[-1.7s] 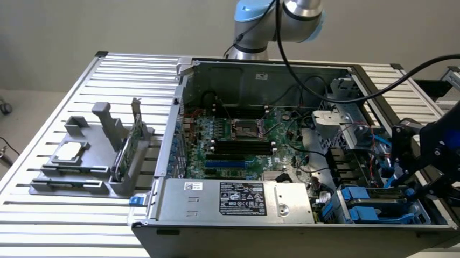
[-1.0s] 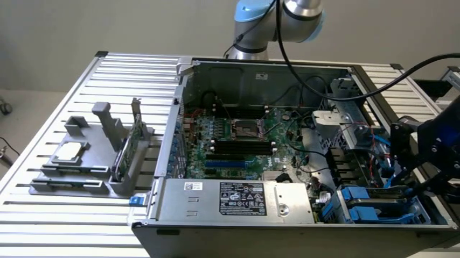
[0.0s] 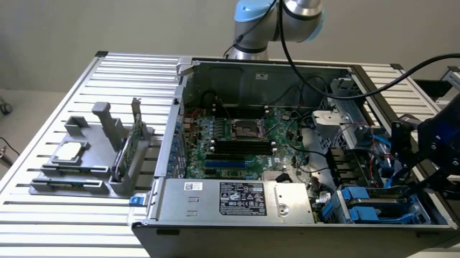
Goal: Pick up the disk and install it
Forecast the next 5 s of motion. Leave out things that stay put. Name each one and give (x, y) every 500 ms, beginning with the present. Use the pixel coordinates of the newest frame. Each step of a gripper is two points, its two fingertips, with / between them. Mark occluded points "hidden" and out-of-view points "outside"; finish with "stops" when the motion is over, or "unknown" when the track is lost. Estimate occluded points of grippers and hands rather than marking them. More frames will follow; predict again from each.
gripper: (411, 193)/(398, 181) (410, 190)/(396, 178) (408, 189)/(395, 177) (407, 187)/(394, 176) (403, 183)/(396, 177) (399, 182)/(395, 178) (391, 182)/(387, 178) (387, 182)/(383, 177) (386, 181)/(382, 177) stops

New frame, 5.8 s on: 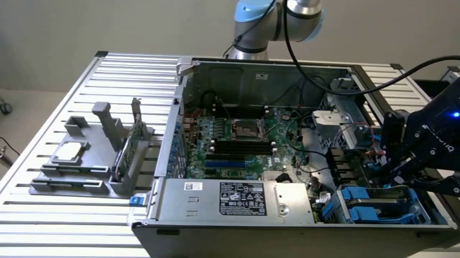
gripper: (383, 183)/(380, 178) (384, 185)/(381, 180) (385, 187)/(381, 183) (386, 190)/(382, 185) (387, 190)/(383, 185) (387, 190)/(384, 185) stops

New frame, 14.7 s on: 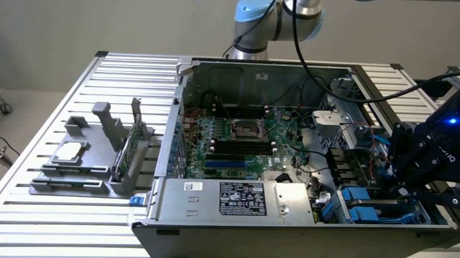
gripper: (389, 197)/(387, 192) (389, 197)/(386, 192) (389, 197)/(386, 191) (393, 198)/(387, 188) (397, 194)/(391, 184) (403, 189)/(397, 179) (406, 187)/(399, 176) (402, 185)/(396, 175) (395, 185)/(388, 174) (388, 184)/(382, 173) (385, 183)/(378, 172)

